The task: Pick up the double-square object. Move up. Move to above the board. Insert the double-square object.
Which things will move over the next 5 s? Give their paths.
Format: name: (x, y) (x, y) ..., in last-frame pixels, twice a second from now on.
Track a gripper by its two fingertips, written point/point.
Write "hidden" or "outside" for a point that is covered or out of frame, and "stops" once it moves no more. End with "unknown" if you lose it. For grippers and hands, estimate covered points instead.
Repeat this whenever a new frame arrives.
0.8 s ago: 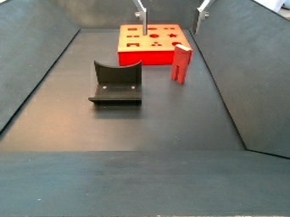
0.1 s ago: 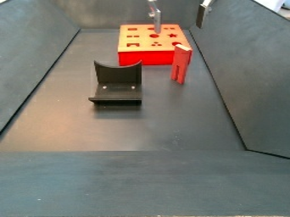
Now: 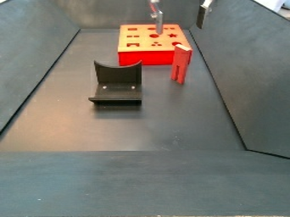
red double-square peg: (181, 64) (181, 64) (181, 64) (183, 62) (184, 62) (185, 60) (186, 48) (187, 33) (186, 13) (182, 2) hidden
gripper: (162, 32)/(197, 28) (171, 43)/(196, 36) (169, 57)/(188, 48) (176, 64)/(186, 58) (178, 63)/(186, 59) (179, 61)/(187, 57) (180, 51)/(188, 48) (180, 33)/(189, 30) (180, 6)/(190, 4) outside outside

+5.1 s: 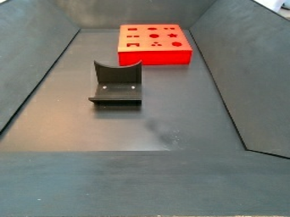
red double-square peg: hidden hidden hidden hidden (137, 1) (138, 5) (138, 9) (134, 15) (130, 21) (133, 23) (132, 32)
gripper: outside outside outside outside outside outside (138, 1)/(142, 5) (135, 9)/(136, 13) (130, 16)/(130, 21) (133, 17)/(134, 22) (132, 26)/(133, 31)

